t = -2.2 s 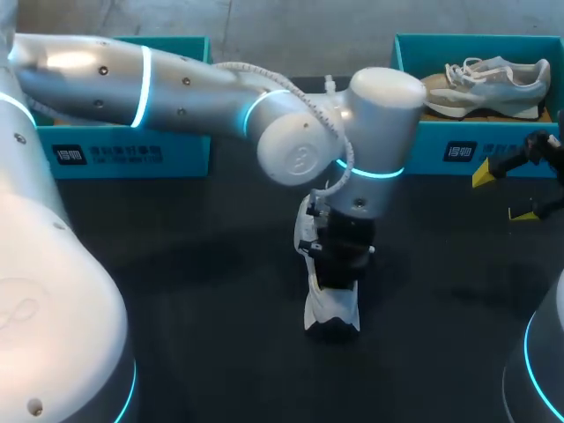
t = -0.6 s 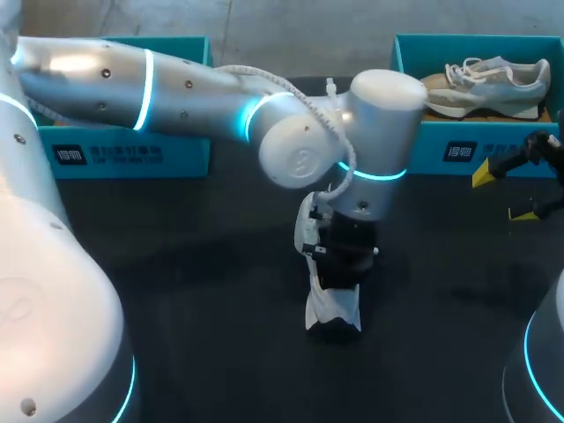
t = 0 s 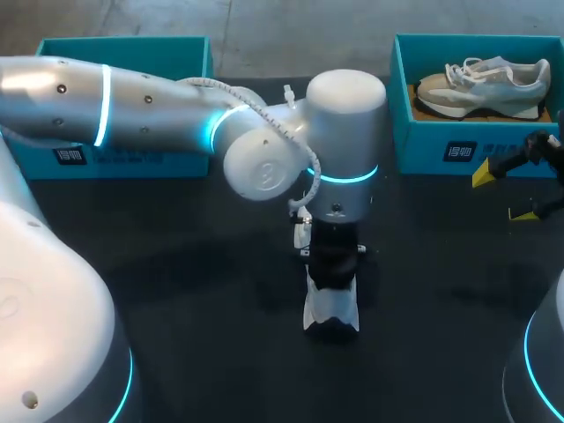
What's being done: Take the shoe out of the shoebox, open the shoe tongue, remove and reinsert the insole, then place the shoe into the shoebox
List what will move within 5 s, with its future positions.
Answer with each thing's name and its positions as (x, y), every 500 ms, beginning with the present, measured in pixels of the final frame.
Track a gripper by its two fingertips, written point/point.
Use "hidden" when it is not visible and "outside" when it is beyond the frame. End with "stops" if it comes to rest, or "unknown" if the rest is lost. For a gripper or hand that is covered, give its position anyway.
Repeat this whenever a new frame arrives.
robot's left gripper: (330, 299)/(329, 299) (333, 286)/(332, 286) (330, 278)/(328, 278) (338, 269)/(324, 268) (343, 266)/(321, 266) (352, 261)/(312, 260) (354, 250)/(311, 252) (351, 242)/(309, 244) (351, 228)/(308, 232) (344, 207)/(299, 212) (338, 189)/(305, 195)

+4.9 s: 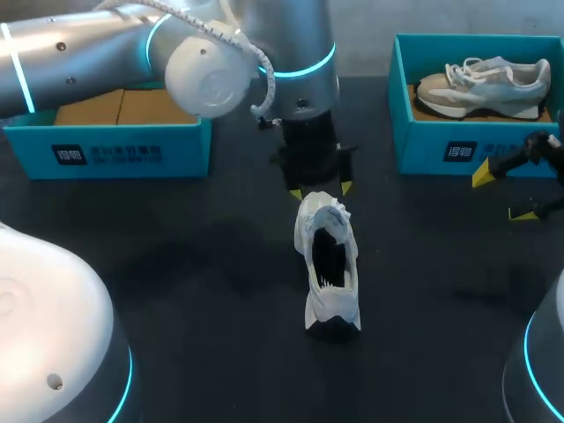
robot's left gripper: (341, 189)/(301, 196) (337, 187)/(318, 190) (339, 208)/(323, 210) (335, 220)/(319, 222) (337, 228)/(322, 230) (336, 223)/(323, 225) (341, 243)/(329, 244) (342, 250)/(331, 250) (336, 229)/(320, 230) (341, 210)/(289, 218) (340, 214)/(289, 223)

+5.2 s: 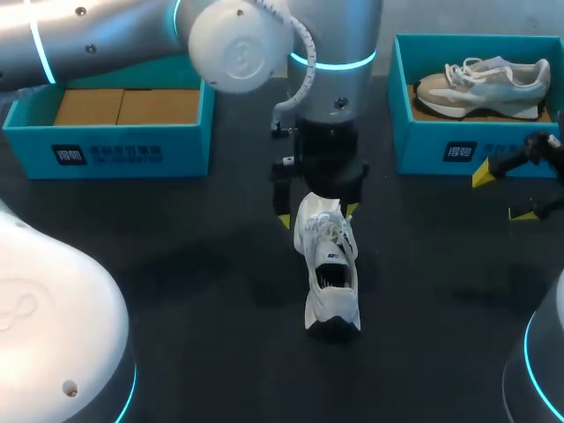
robot's left gripper: (341, 214)/(290, 223) (347, 232)/(303, 256) (335, 240)/(312, 276) (324, 257)/(327, 296) (326, 266)/(330, 307) (340, 277)/(345, 318) (343, 287)/(348, 328) (338, 298)/(345, 340) (337, 306)/(342, 342) (338, 314)/(342, 334) (339, 317)/(340, 327)

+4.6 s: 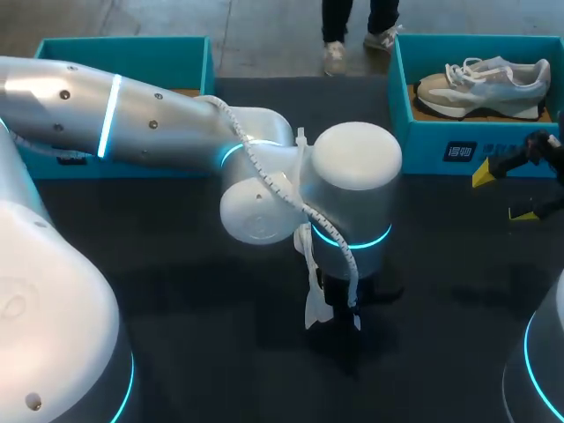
white sneaker with black N logo: (329, 266) (329, 254) (323, 234) (301, 197) (259, 143) (230, 110) (204, 84) (179, 58) (150, 41) (121, 24) (100, 11)
robot's left gripper: (339, 315)/(342, 334) (339, 315)/(340, 325) (335, 301)/(337, 310) (309, 259)/(310, 268) (270, 211)/(270, 219) (210, 152)/(211, 160) (208, 148)/(209, 156) (181, 118)/(181, 126) (116, 81)/(115, 88) (85, 62)/(83, 69) (82, 55)/(80, 61)

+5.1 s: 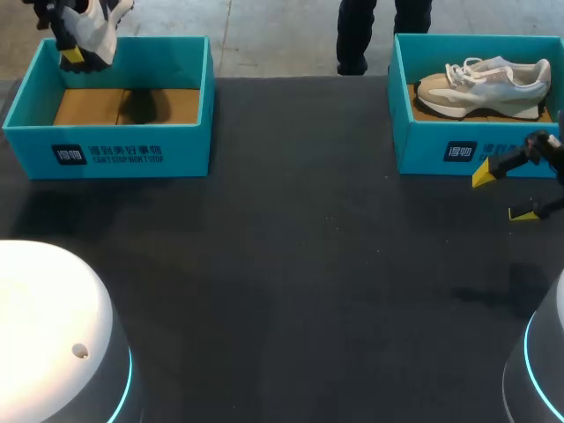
white sneaker with black N logo: (99, 10) (93, 8) (93, 8) (90, 9) (86, 12) (85, 17) (85, 27) (85, 26) (88, 32) (93, 46) (100, 54)
robot's left gripper: (80, 53)/(79, 60) (73, 52)/(71, 58) (73, 52)/(71, 58) (65, 47)/(61, 54) (33, 46)/(26, 52) (21, 45)/(12, 49) (12, 45)/(1, 47) (12, 41)/(1, 43) (17, 42)/(7, 42) (25, 50)/(15, 50) (30, 56)/(20, 56)

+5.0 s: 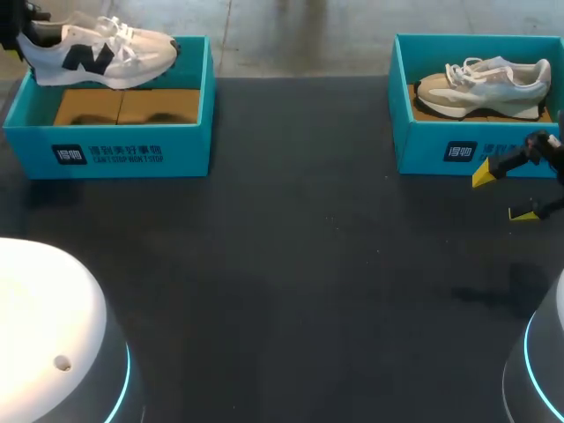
white sneaker with black N logo: (100, 54) (110, 66) (115, 74) (118, 78) (120, 84) (122, 91) (123, 96) (118, 102) (117, 110) (121, 116) (124, 120)
robot's left gripper: (30, 56)/(20, 56) (42, 63)/(33, 63) (48, 74)/(39, 74) (53, 79)/(44, 79) (59, 85)/(50, 85) (59, 94)/(50, 94) (58, 100)/(49, 100) (52, 108)/(44, 108) (50, 117)/(41, 117) (55, 123)/(46, 123) (59, 127)/(50, 127)

